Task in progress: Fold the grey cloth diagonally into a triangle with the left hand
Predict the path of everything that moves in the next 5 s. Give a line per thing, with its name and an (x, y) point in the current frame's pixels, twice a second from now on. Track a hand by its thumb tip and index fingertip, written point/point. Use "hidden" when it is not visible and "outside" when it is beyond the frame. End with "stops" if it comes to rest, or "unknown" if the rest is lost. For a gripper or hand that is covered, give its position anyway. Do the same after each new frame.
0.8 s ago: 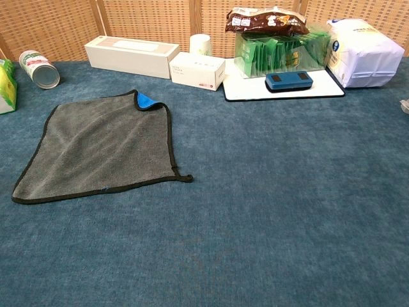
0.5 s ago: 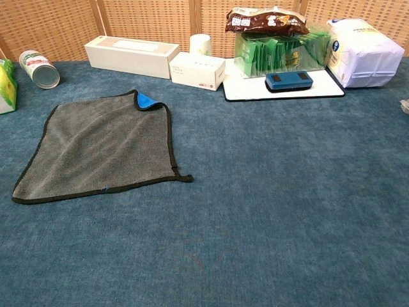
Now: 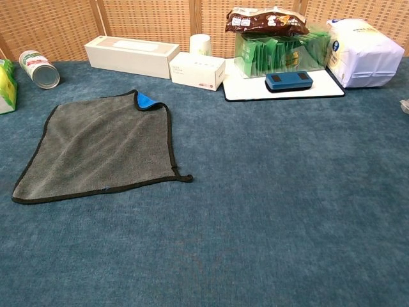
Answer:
five-fingered robot hand: outside outside (103, 97)/(132, 52) (124, 108)/(153, 69) (134, 113)/(160, 79) (139, 109)/(157, 89) (143, 106)/(151, 97) (142, 101)/(144, 98) (140, 94)/(142, 91) (131, 95)/(133, 91) (106, 109)/(108, 106)

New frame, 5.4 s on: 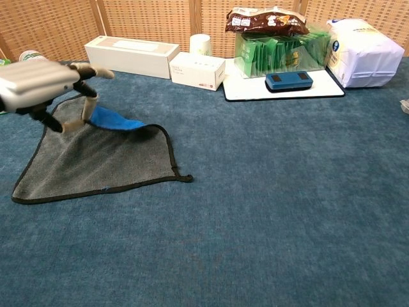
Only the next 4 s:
grey and blue cloth: (95, 155) (90, 158) (86, 159) (82, 160) (78, 160) stops
five-fingered robot hand: (83, 123)/(85, 120) (62, 144)/(64, 140) (42, 157)/(45, 153) (21, 176)/(25, 172) (11, 185)/(14, 182) (2, 193)/(11, 186) (2, 189)/(35, 166) (0, 166)/(42, 125) outside

